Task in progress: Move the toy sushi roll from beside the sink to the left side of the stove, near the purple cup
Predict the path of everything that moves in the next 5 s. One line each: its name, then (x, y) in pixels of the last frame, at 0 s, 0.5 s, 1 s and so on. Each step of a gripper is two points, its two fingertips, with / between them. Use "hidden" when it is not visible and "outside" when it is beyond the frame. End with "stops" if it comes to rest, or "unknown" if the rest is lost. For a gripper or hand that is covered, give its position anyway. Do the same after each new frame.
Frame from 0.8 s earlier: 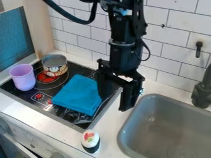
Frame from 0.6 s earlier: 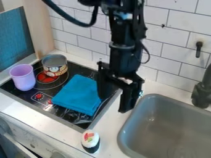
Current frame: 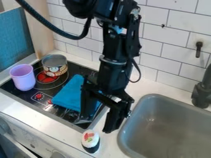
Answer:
toy sushi roll: (90, 142) (90, 142) (90, 142) (90, 140) (91, 139) (91, 138) (86, 132) (36, 107) hidden hidden hidden
black robot gripper: (86, 118)/(107, 132) (80, 128)/(101, 143) (70, 135)/(89, 151) (72, 134)/(90, 150) (78, 131)/(96, 146) (83, 134)/(97, 145) (79, 129)/(91, 139) (29, 103)/(44, 115) outside outside outside

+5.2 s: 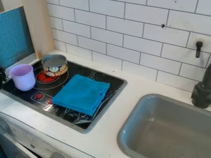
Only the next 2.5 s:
toy sushi roll: hidden (1, 98) (3, 98) (4, 97) stops
black robot gripper: outside (0, 96)/(5, 104) (0, 96)/(8, 103) (3, 85)/(21, 91) (20, 81)/(43, 87) (57, 86)/(78, 93)

